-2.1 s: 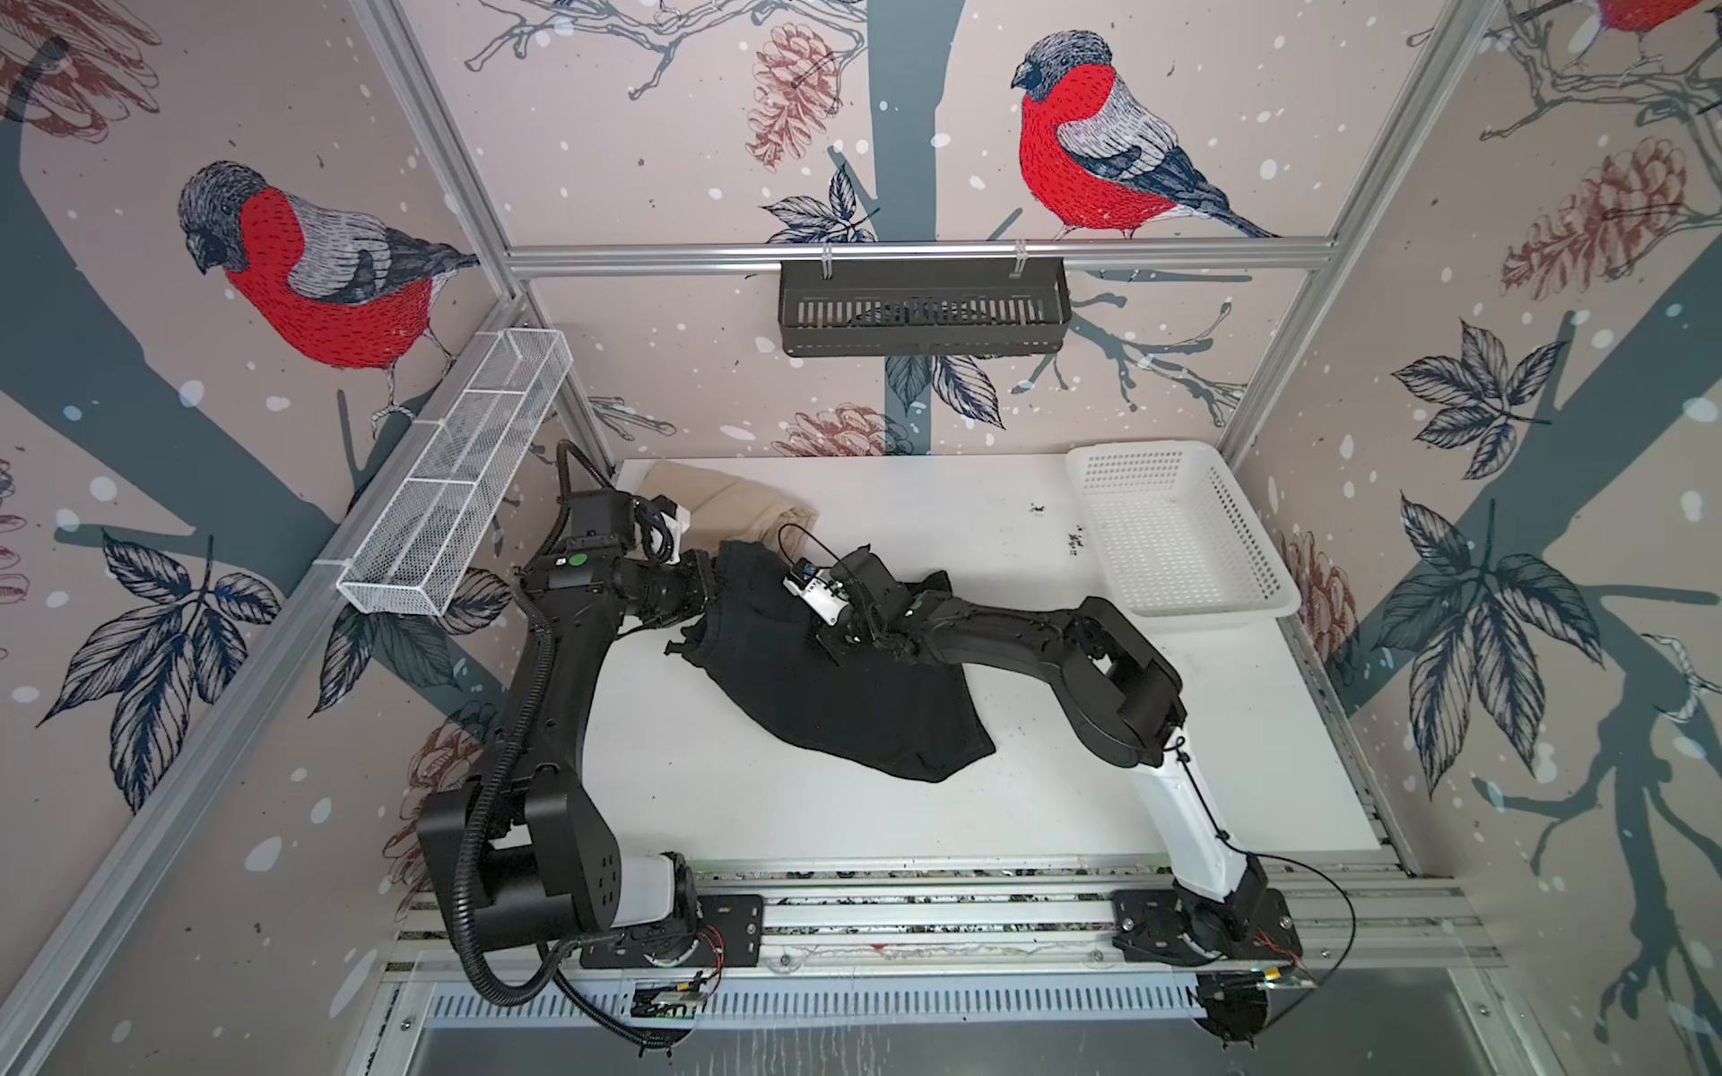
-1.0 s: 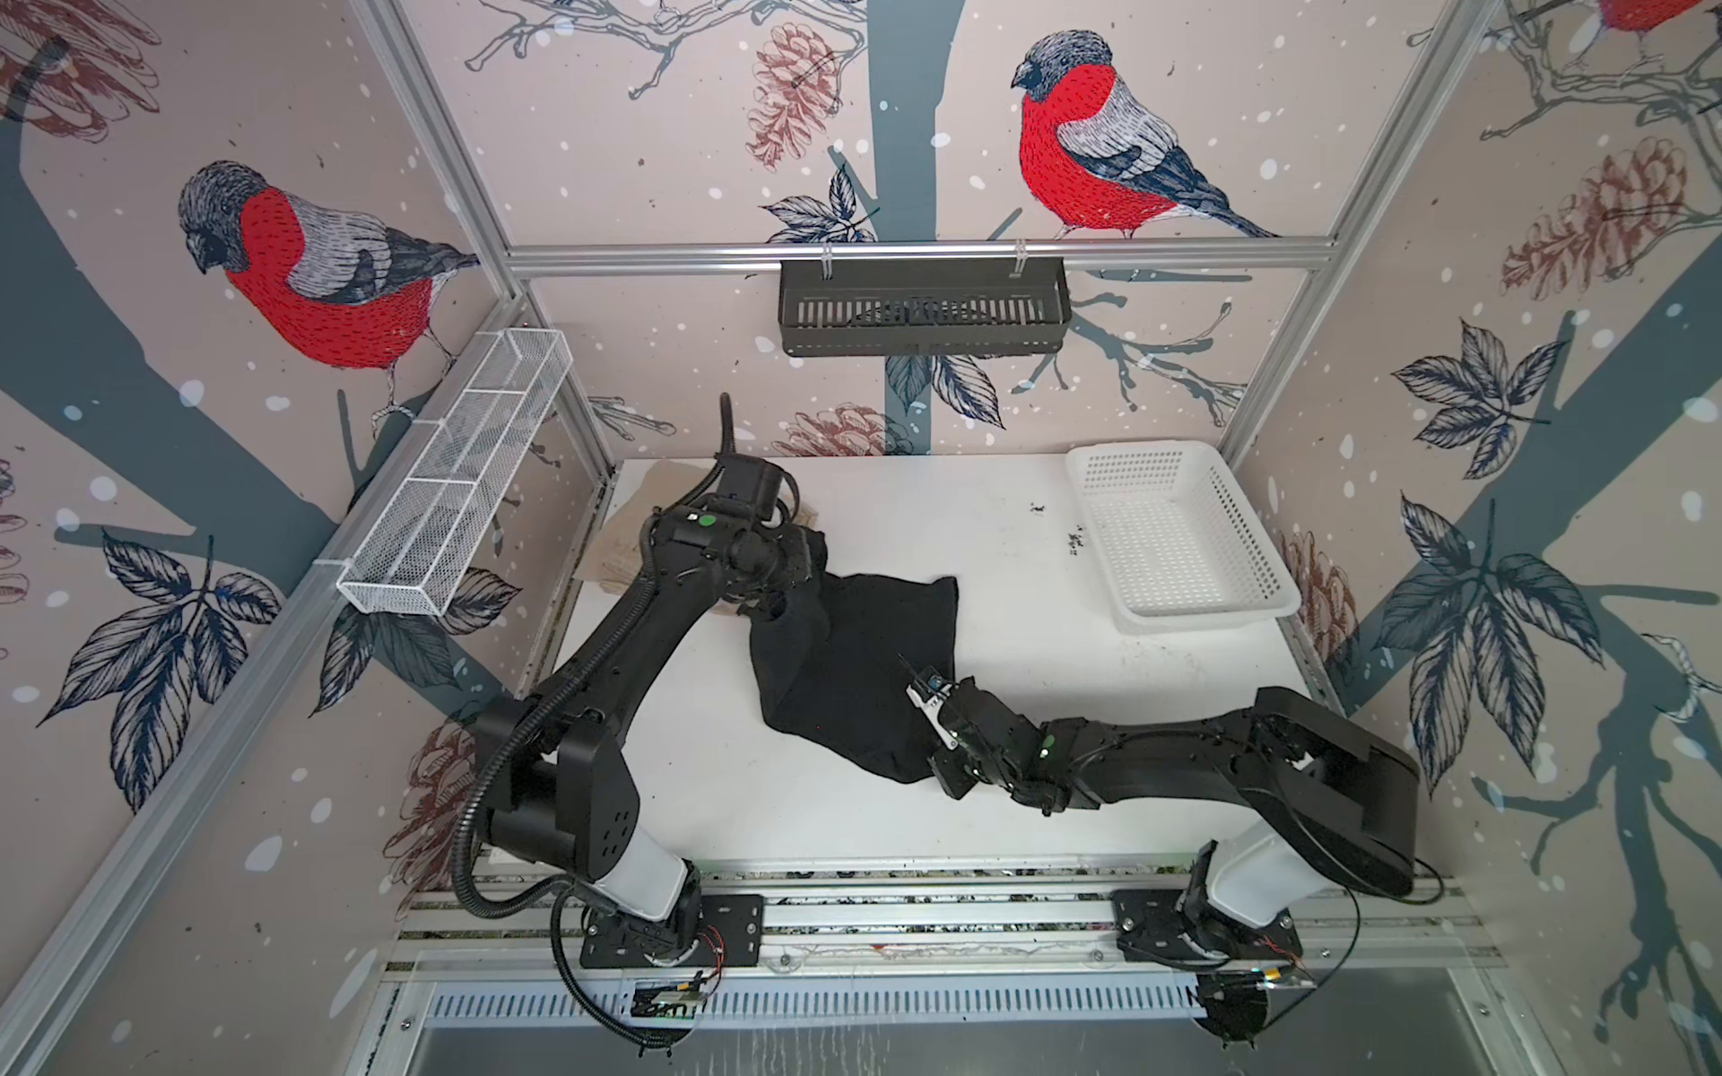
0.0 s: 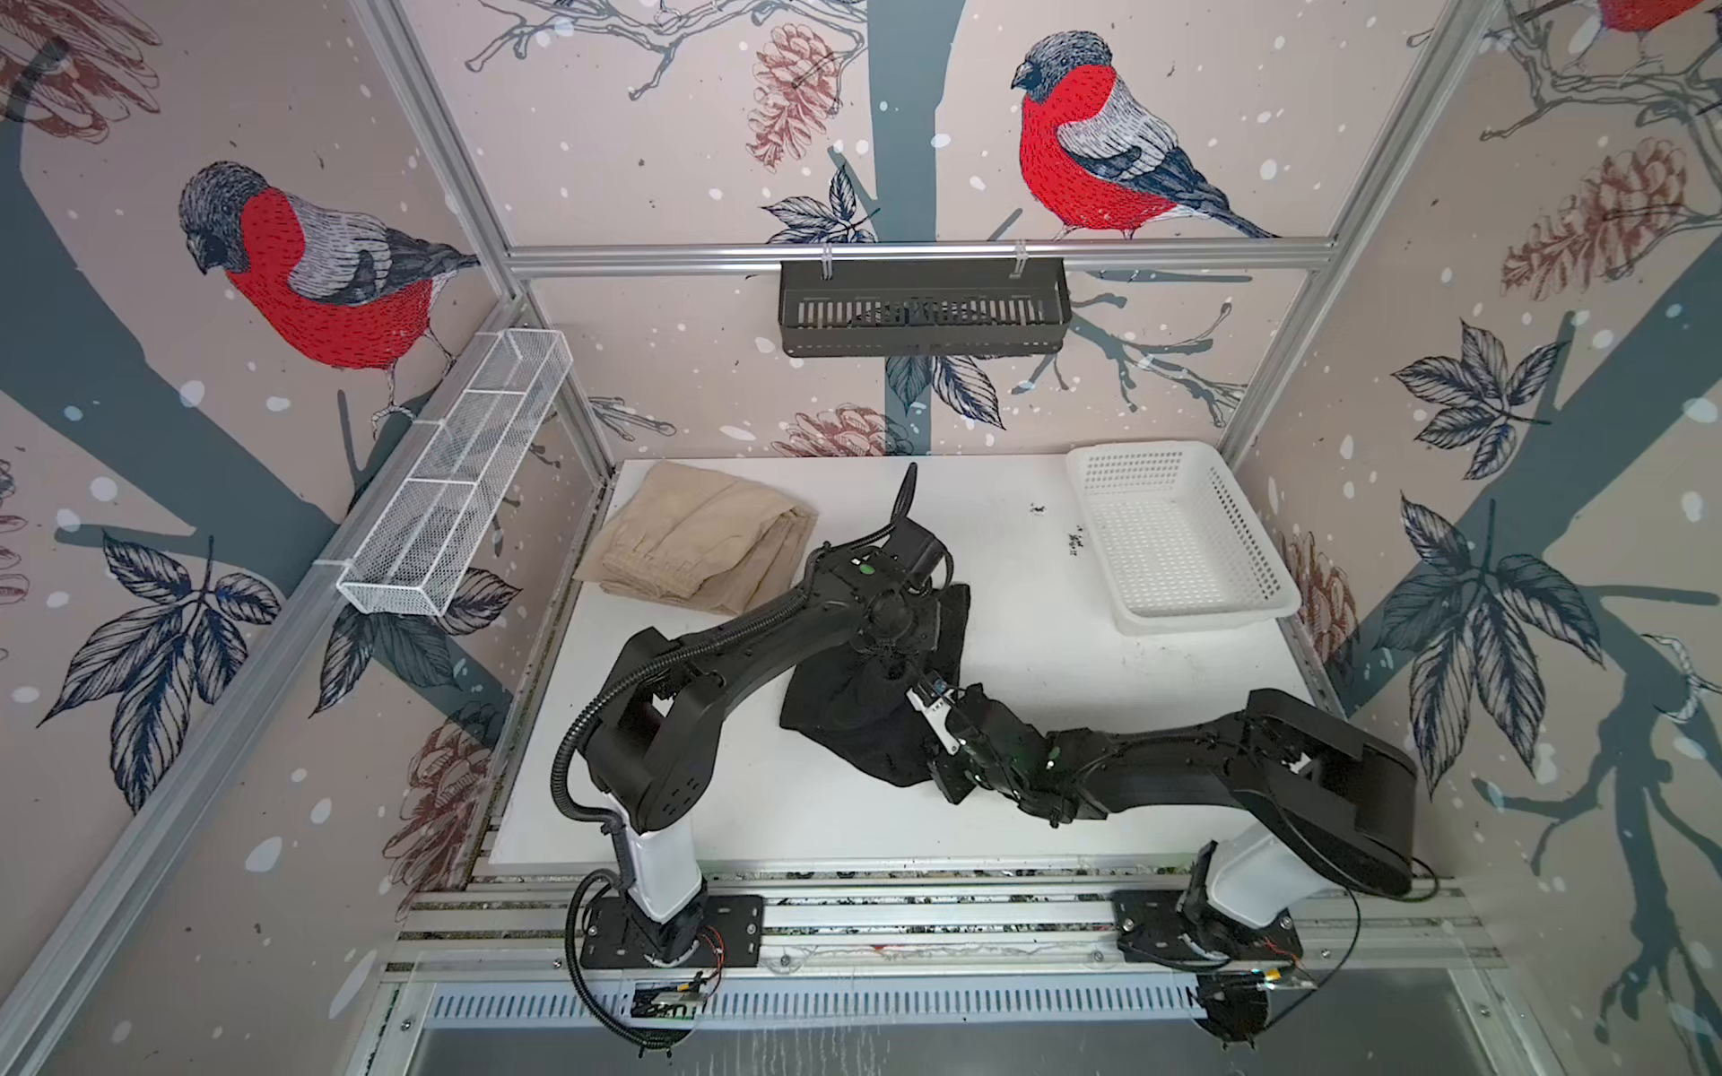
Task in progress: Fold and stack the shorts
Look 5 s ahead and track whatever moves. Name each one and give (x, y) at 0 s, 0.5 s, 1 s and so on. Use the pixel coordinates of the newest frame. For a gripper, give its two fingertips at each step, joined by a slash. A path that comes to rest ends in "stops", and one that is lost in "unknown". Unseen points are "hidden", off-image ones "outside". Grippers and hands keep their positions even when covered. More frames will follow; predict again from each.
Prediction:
black shorts: (880, 686) (891, 689) (893, 678) (893, 678) (893, 678) (893, 678) (893, 686) (896, 688) (927, 682) (960, 675) (971, 674)
folded tan shorts: (699, 535) (699, 535) (699, 535) (699, 535) (699, 535) (699, 535) (699, 535) (709, 542) (725, 569) (740, 598) (742, 615)
robot's left gripper: (915, 639)/(921, 640) (938, 631)/(971, 633) (808, 580)/(871, 574) (743, 598)/(806, 582) (735, 603)/(798, 587) (721, 601)/(785, 585) (709, 526)/(773, 518) (678, 482)/(734, 478) (688, 549)/(741, 543) (722, 614)/(772, 589) (723, 588)/(775, 560)
robot's right gripper: (923, 748)/(928, 744) (923, 750)/(943, 731) (933, 666)/(957, 646) (922, 701)/(928, 695) (920, 658)/(935, 645) (927, 723)/(931, 718) (893, 684)/(920, 651) (887, 687)/(916, 642) (917, 672)/(955, 640) (963, 670)/(1007, 657) (1002, 605)/(1059, 592)

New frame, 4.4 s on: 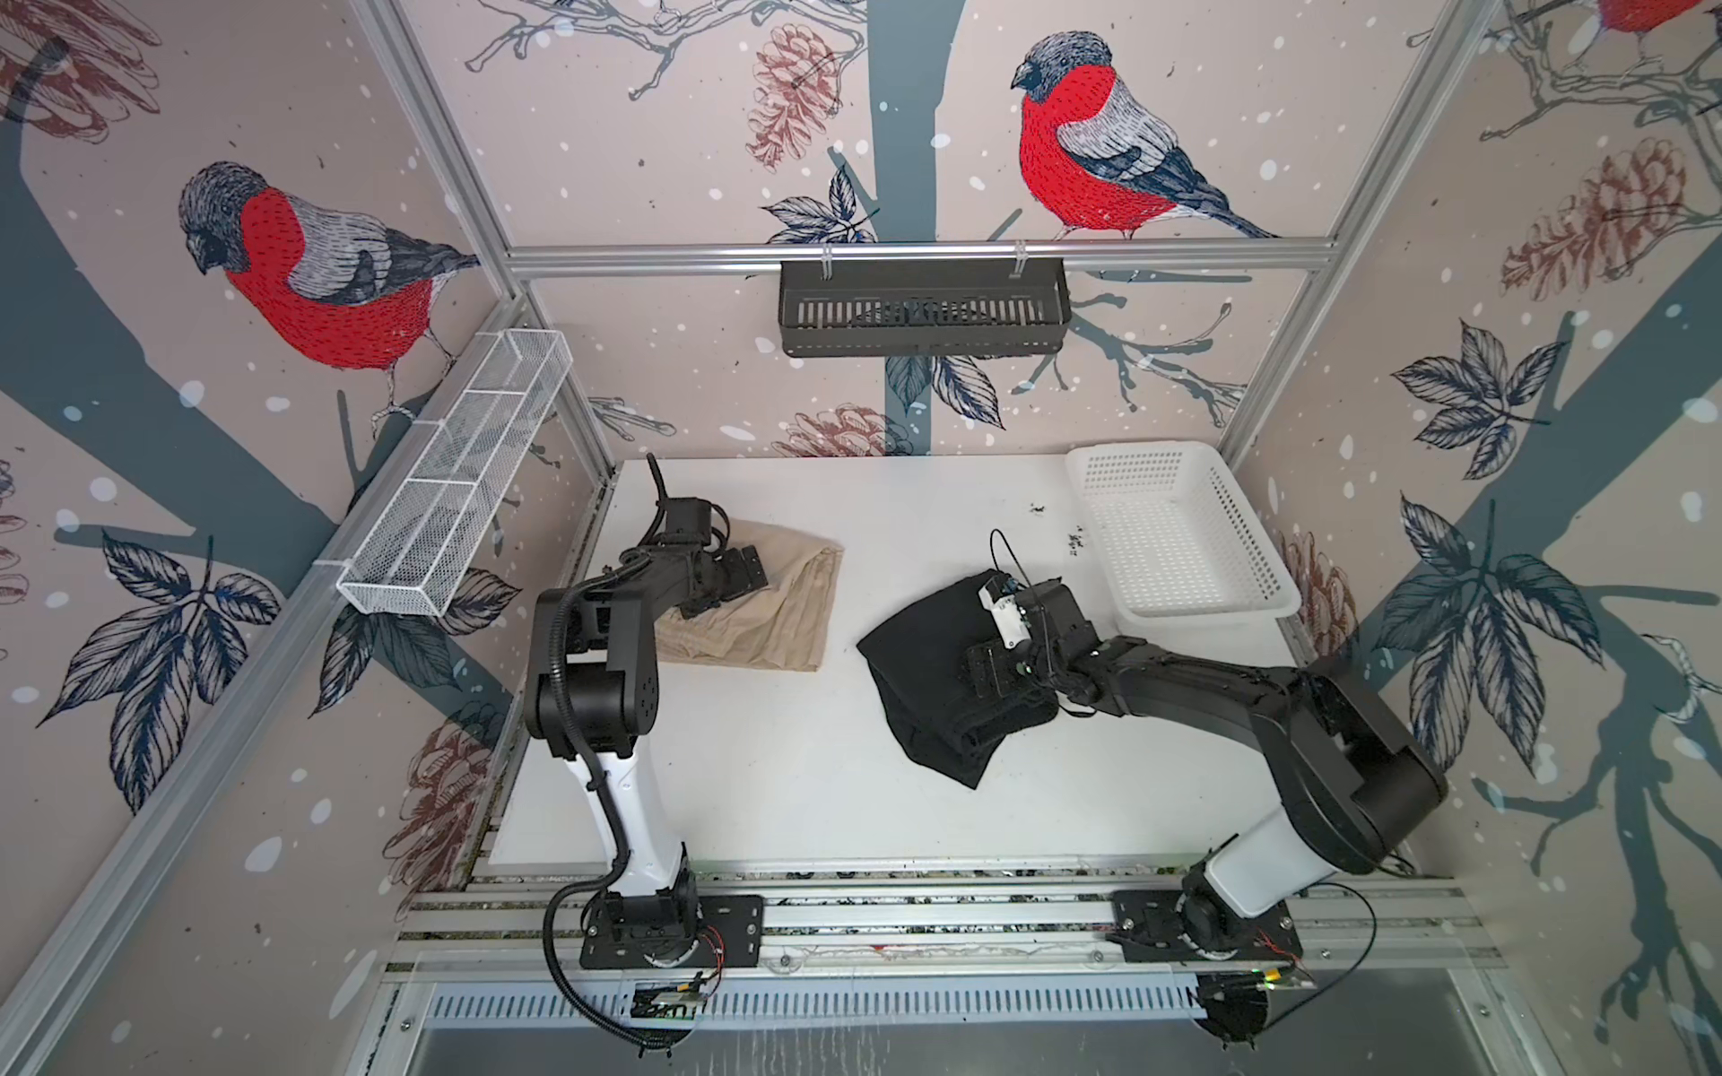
black shorts: (958, 675) (969, 674) (979, 672) (983, 675) (988, 677) (977, 672) (946, 657) (906, 645) (835, 643) (765, 641) (755, 638)
folded tan shorts: (740, 594) (741, 612) (743, 629) stops
robot's left gripper: (713, 600)/(763, 578) (719, 614)/(771, 584) (836, 659)/(886, 641) (884, 691)/(932, 673) (900, 692)/(947, 675) (932, 678)/(934, 677) (937, 646)/(941, 646) (842, 593)/(847, 592) (724, 576)/(729, 575) (697, 595)/(703, 594) (673, 588)/(711, 580)
robot's right gripper: (958, 667)/(1004, 651) (986, 614)/(1040, 600) (1007, 610)/(1058, 596) (1003, 621)/(1049, 608) (1007, 621)/(1023, 616) (1024, 629)/(1029, 629) (1013, 632)/(1018, 631) (935, 616)/(940, 616) (821, 609)/(826, 608) (791, 625)/(796, 624) (807, 633)/(815, 631)

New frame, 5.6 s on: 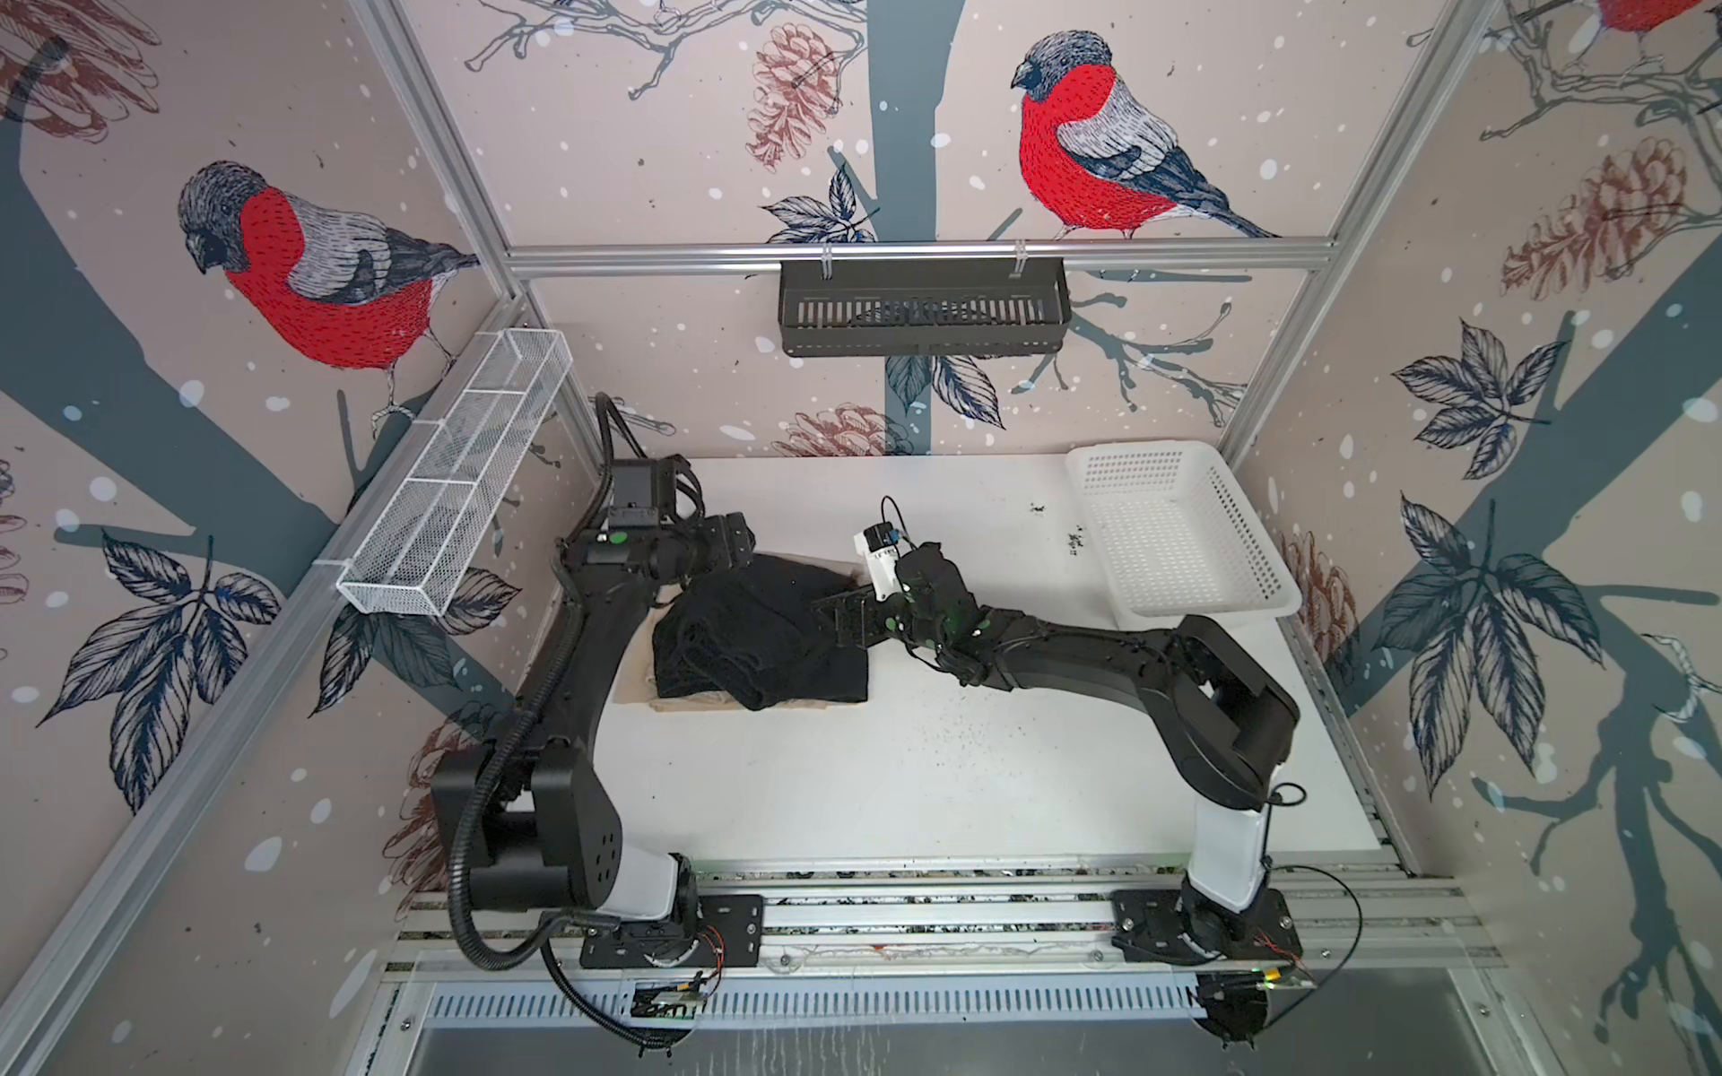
black shorts: (761, 632) (761, 632) (761, 632) (766, 632) (741, 619) (719, 560) (713, 540) stops
folded tan shorts: (743, 629) (743, 629) (743, 629) (743, 629) (725, 614) (708, 557) (700, 537) stops
robot's left gripper: (694, 552)/(749, 539) (739, 614)/(788, 594) (721, 653)/(773, 625) (760, 636)/(824, 630) (728, 665)/(790, 661) (697, 592)/(755, 594) (679, 551)/(739, 552) (641, 620)/(708, 600) (652, 632)/(719, 614) (648, 644)/(715, 626) (653, 618)/(719, 605)
robot's right gripper: (813, 607)/(855, 593) (854, 654)/(893, 636) (873, 655)/(914, 637) (895, 656)/(939, 635) (895, 666)/(940, 645) (884, 656)/(931, 638) (889, 604)/(939, 585) (1037, 551)/(1102, 547) (1167, 634)/(1236, 666) (1142, 616)/(1209, 635) (1123, 616)/(1190, 621)

